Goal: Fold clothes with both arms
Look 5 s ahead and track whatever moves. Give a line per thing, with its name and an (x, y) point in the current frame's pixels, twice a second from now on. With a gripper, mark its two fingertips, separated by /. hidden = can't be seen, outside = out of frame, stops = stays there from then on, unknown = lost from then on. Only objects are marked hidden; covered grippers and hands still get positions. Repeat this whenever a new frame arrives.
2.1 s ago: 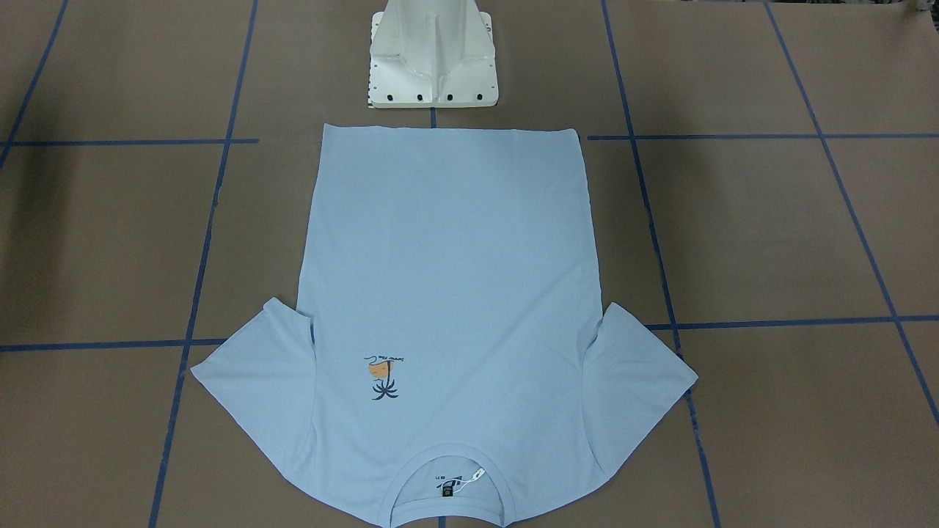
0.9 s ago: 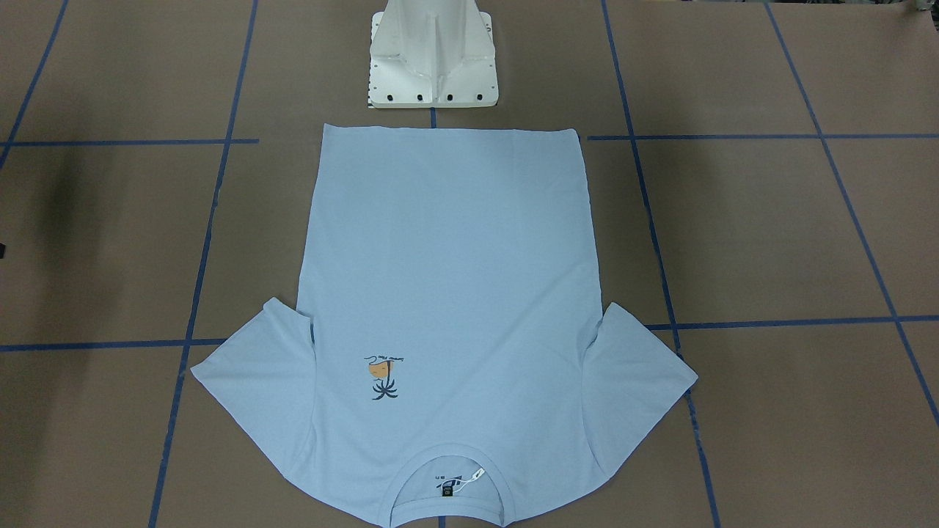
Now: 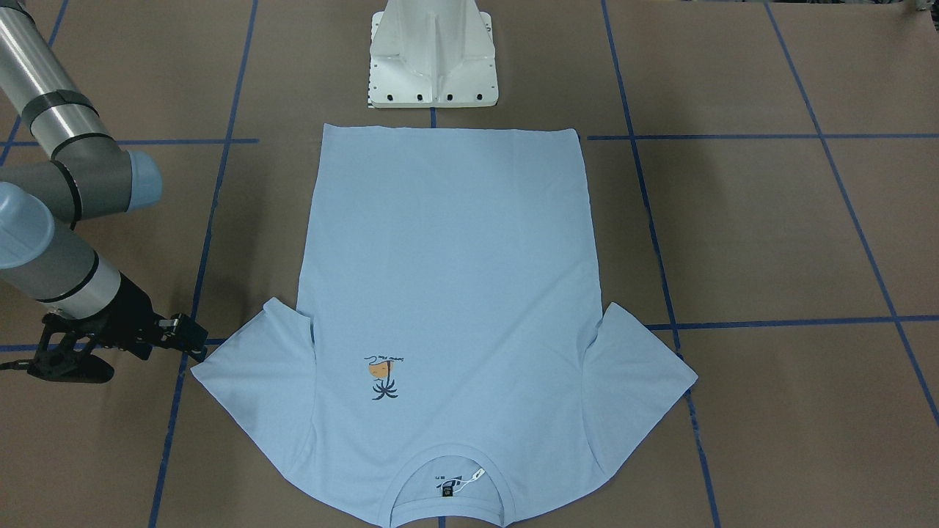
robot's left gripper: outside outside outside outside outside outside outside/(924, 192) (877, 273)/(826, 259) (771, 325)/(728, 317) (729, 348)/(690, 346) (712, 368)/(672, 367)
robot's right gripper: (211, 375)/(162, 373) (219, 380)/(178, 378) (206, 380)/(202, 380) (267, 370)/(266, 370) (351, 369)/(351, 369) (371, 385)/(371, 385) (410, 383)/(377, 379) (414, 338)/(361, 337) (375, 303)/(324, 306) (349, 287)/(299, 292) (338, 289)/(288, 293)

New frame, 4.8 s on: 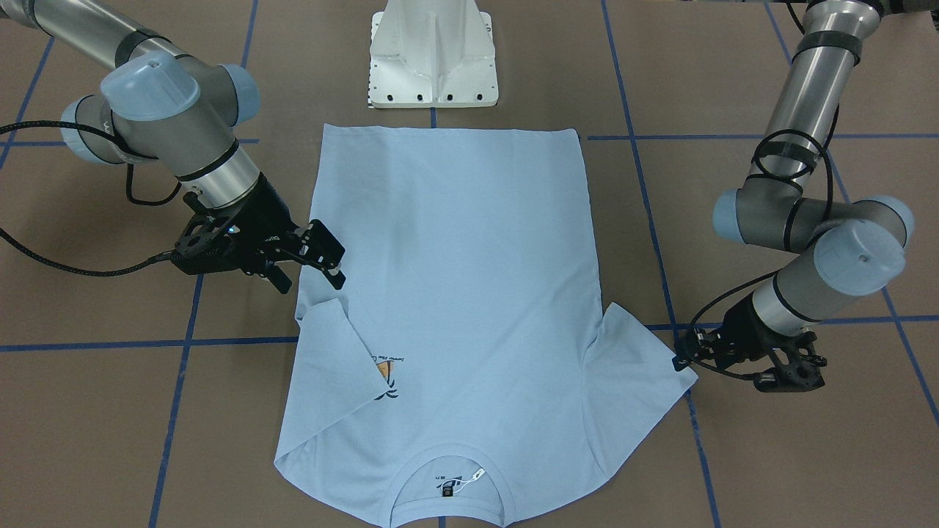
robot's left gripper: (718, 365)/(677, 365) (707, 371)/(669, 371) (701, 374)/(669, 374) (681, 378)/(678, 378) (679, 379)/(677, 379) (704, 385)/(676, 386) (709, 388)/(679, 390) (703, 386)/(676, 388) (682, 387)/(682, 387) (622, 376)/(621, 376) (568, 377)/(567, 377)
robot's right gripper: (341, 288)/(291, 292) (334, 291)/(284, 295) (332, 293)/(283, 296) (330, 297)/(280, 300) stops

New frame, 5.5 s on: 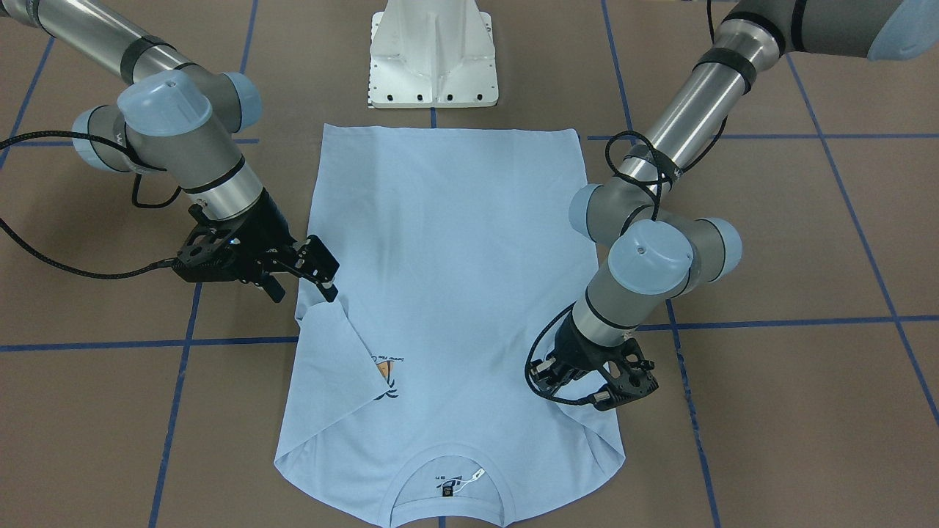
robot's left gripper: (546, 393)/(546, 394) (543, 354)/(519, 360) (545, 272)/(503, 273) (541, 261)/(498, 258) (538, 260)/(496, 258) (540, 264)/(498, 262) (541, 264)/(499, 263) (528, 232)/(486, 228) (546, 154)/(506, 154) (564, 138)/(526, 147) (575, 139)/(542, 150)
robot's right gripper: (333, 301)/(284, 302) (338, 283)/(289, 285) (370, 193)/(323, 190) (363, 148)/(325, 134) (343, 142)/(310, 125) (340, 137)/(314, 124) (330, 131)/(330, 131) stops

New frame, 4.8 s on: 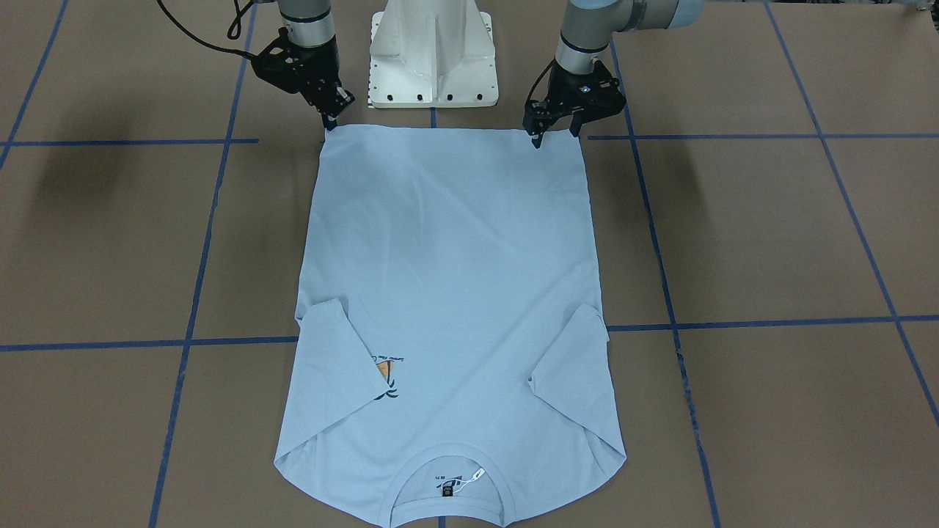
light blue t-shirt: (450, 326) (450, 326) (450, 326) (450, 326) (450, 324) (450, 321) (450, 319) (449, 316) (449, 315) (453, 337) (457, 360)
robot's left gripper: (572, 138)/(537, 148) (580, 141)/(550, 151) (580, 138)/(556, 147) (582, 134)/(561, 141) (568, 134)/(567, 134) (560, 122)/(559, 122) (543, 90)/(543, 90) (537, 96)/(536, 96) (566, 154)/(566, 154) (597, 237)/(597, 237) (610, 308)/(609, 308)
robot's right gripper: (331, 133)/(331, 133) (331, 133)/(331, 133) (331, 133)/(331, 133) (332, 133)/(331, 133) (331, 134)/(331, 134) (326, 132)/(326, 132) (309, 107)/(309, 107) (299, 116)/(299, 116) (295, 179)/(294, 179) (273, 272)/(273, 272) (286, 362)/(286, 362)

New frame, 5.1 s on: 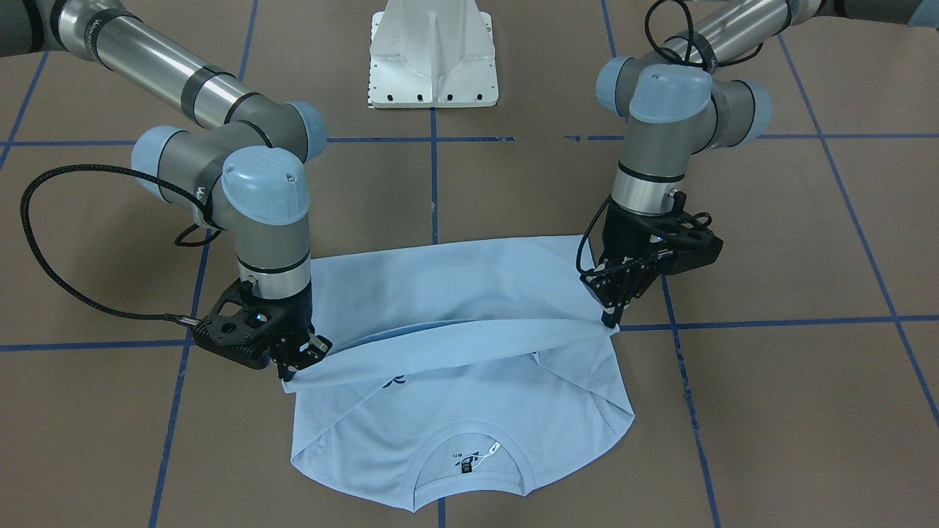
light blue t-shirt: (458, 365) (459, 369) (459, 371) (459, 371) (459, 371) (459, 371) (459, 371) (459, 371) (459, 371) (436, 337) (406, 291)
robot's left gripper: (611, 322)/(610, 322) (624, 365)/(624, 366) (630, 383)/(629, 384) (649, 397)/(644, 399) (656, 394)/(636, 402) (647, 384)/(627, 391) (648, 383)/(627, 389) (647, 380)/(626, 386) (651, 379)/(631, 385) (653, 378)/(633, 385) (638, 368)/(616, 373)
robot's right gripper: (288, 376)/(288, 376) (289, 406)/(289, 406) (291, 416)/(291, 416) (295, 422)/(291, 420) (317, 382)/(286, 372) (320, 300)/(292, 290) (308, 294)/(282, 283) (312, 289)/(287, 278) (308, 289)/(294, 282) (300, 286)/(299, 286) (281, 204)/(280, 204)

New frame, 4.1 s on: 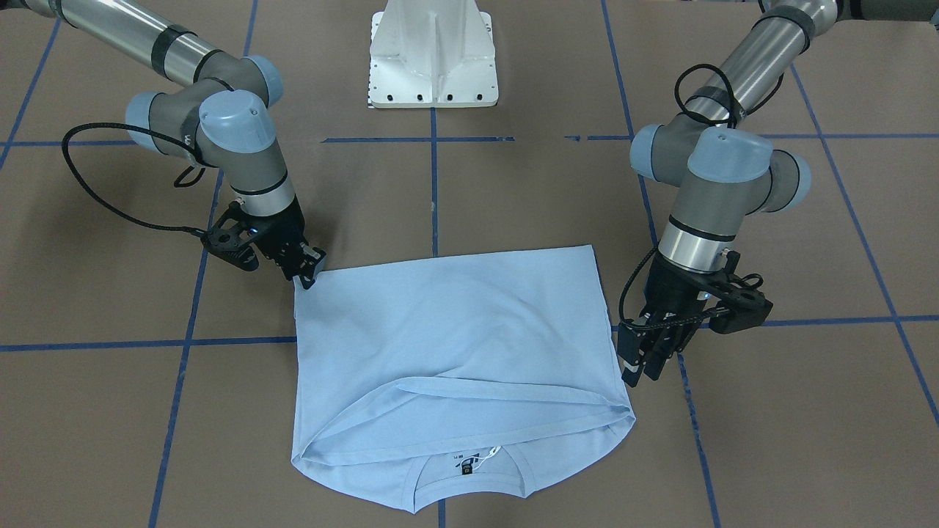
light blue t-shirt: (459, 371) (429, 325) (398, 279) (372, 238) (368, 219) (365, 208) stops
robot's left gripper: (652, 378)/(632, 384) (651, 377)/(630, 383) (633, 364)/(611, 369) (591, 327)/(570, 330) (562, 275)/(541, 275) (540, 215)/(520, 215) (517, 182)/(496, 188) (515, 187)/(495, 194) (520, 195)/(501, 202) (521, 198)/(505, 204) (523, 199)/(508, 205)
robot's right gripper: (302, 288)/(299, 287) (298, 278)/(297, 278) (281, 179)/(280, 179) (297, 89)/(297, 88) (308, 58)/(297, 55) (313, 106)/(274, 95) (294, 188)/(250, 176) (292, 203)/(247, 191) (292, 207)/(247, 194) (295, 211)/(250, 198) (301, 212)/(255, 200)

